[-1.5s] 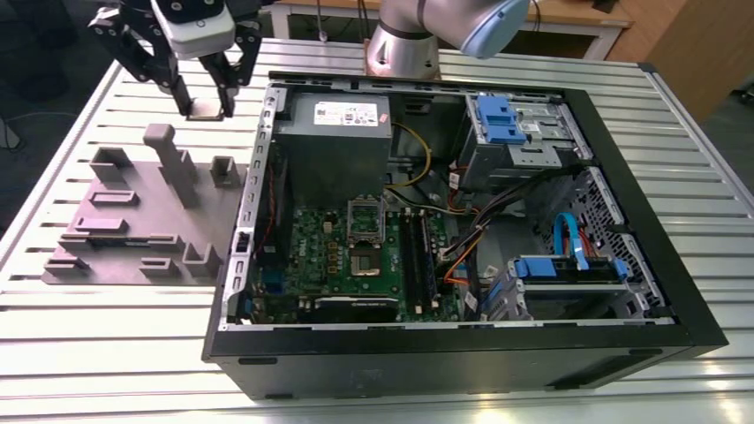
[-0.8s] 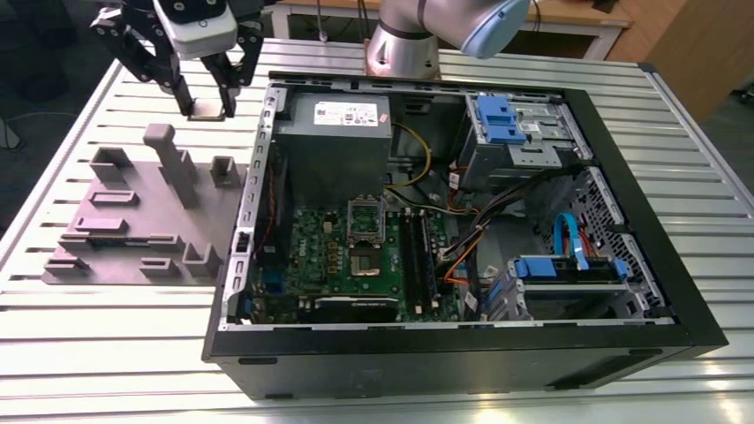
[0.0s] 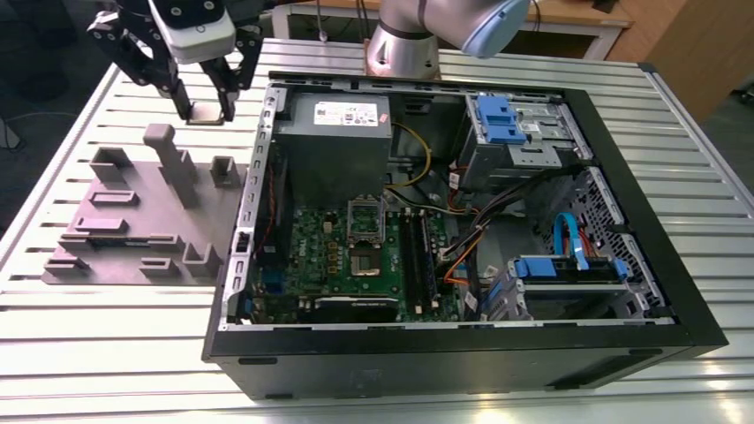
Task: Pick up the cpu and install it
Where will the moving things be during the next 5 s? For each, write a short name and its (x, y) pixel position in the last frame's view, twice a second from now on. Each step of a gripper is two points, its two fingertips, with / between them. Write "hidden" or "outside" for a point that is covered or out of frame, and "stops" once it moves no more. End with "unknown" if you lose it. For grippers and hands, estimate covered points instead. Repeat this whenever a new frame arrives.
square silver CPU: (205, 114) (210, 116) (215, 118) (220, 120) (225, 121) (230, 121) (235, 121) (238, 121) (242, 121) stops
gripper: (228, 118)/(190, 118) (227, 124)/(188, 123) (231, 124)/(192, 124) (239, 125)/(201, 124) (247, 125)/(209, 124) (253, 125)/(215, 124) (257, 125)/(219, 124) (263, 125)/(225, 124) stops

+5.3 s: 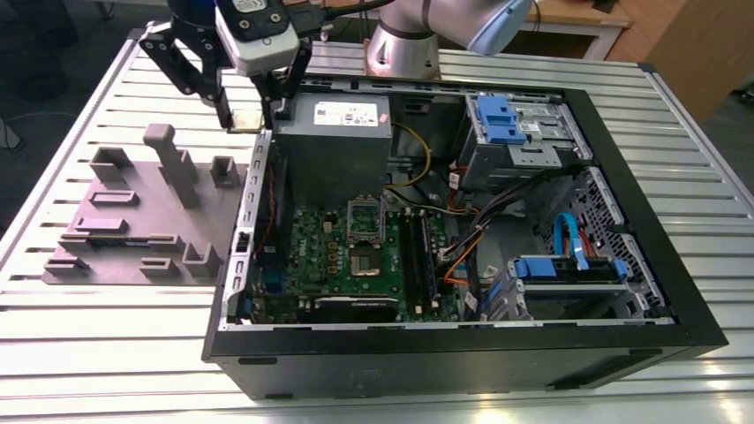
square silver CPU: (246, 121) (246, 125) (248, 127) (256, 128) (263, 128) (269, 128) (274, 128) (280, 128) stops
gripper: (268, 126)/(231, 125) (268, 130)/(230, 129) (269, 131)/(231, 130) (277, 132)/(239, 131) (286, 132)/(248, 131) (293, 132)/(256, 131) (298, 132)/(261, 131) (302, 132)/(265, 131) stops

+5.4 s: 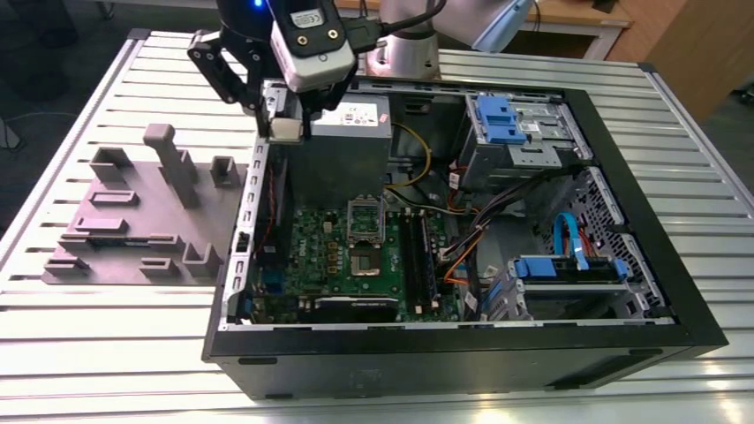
square silver CPU: (285, 131) (292, 131) (298, 132) (305, 132) (312, 133) (320, 133) (328, 134) (335, 134) (342, 134) (347, 134) (352, 134)
gripper: (307, 136)/(269, 134) (308, 137)/(271, 135) (316, 137)/(278, 135) (324, 138)/(287, 135) (333, 138)/(296, 136) (342, 138)/(305, 136) (349, 138)/(312, 136) (355, 138)/(318, 136) (362, 138)/(325, 136) (367, 139)/(331, 136) (373, 139)/(336, 137)

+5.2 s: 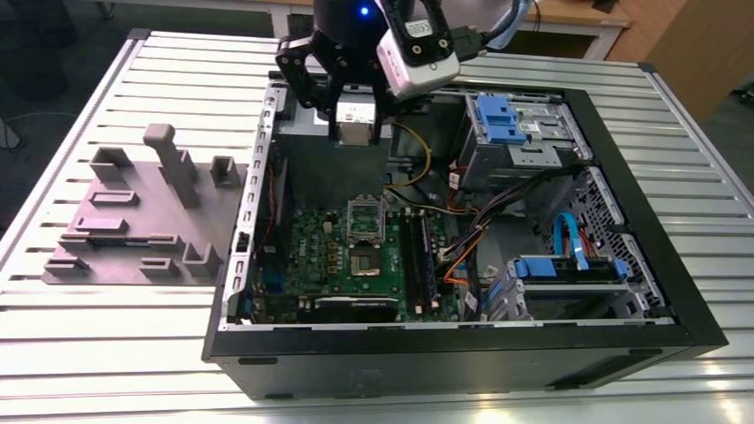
square silver CPU: (355, 134) (356, 134) (357, 134) (361, 135) (369, 135) (377, 135) stops
gripper: (375, 139)/(338, 137) (377, 139)/(341, 137) (377, 139)/(341, 137) (380, 139)/(343, 137) (388, 139)/(352, 137) (397, 139)/(361, 137) stops

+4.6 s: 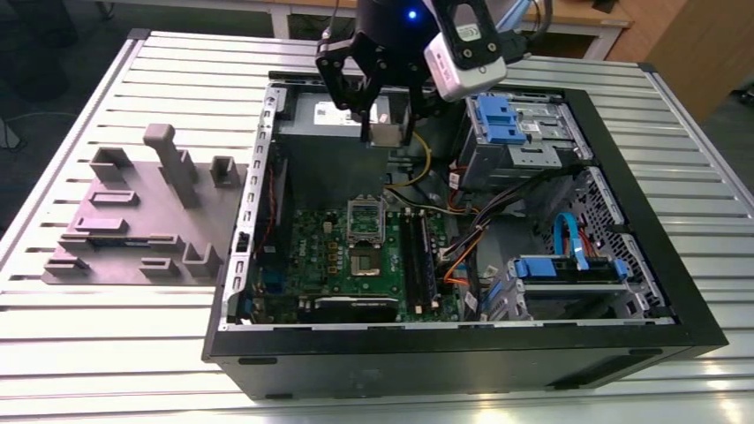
square silver CPU: (386, 135) (380, 139) (377, 145) (375, 152) (375, 154) (375, 156) (375, 158) (375, 160) (374, 164) (374, 168) (374, 173)
gripper: (405, 139)/(369, 137) (400, 142)/(364, 140) (397, 150)/(361, 148) (395, 157)/(359, 154) (394, 162)/(358, 159) (394, 162)/(358, 160) (394, 162)/(358, 160) (394, 163)/(358, 161) (394, 171)/(358, 169) (394, 177)/(358, 175) (394, 178)/(358, 176)

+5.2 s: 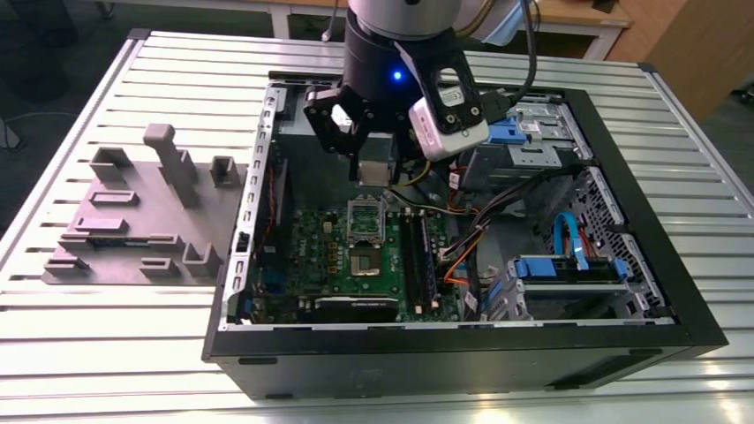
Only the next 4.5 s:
square silver CPU: (373, 174) (373, 174) (373, 178) (372, 185) (372, 193) (372, 200) (372, 203) stops
gripper: (394, 179)/(358, 176) (394, 179)/(358, 176) (394, 182)/(358, 180) (393, 189)/(358, 187) (392, 196)/(358, 195) (392, 204)/(358, 202) (392, 206)/(358, 204) stops

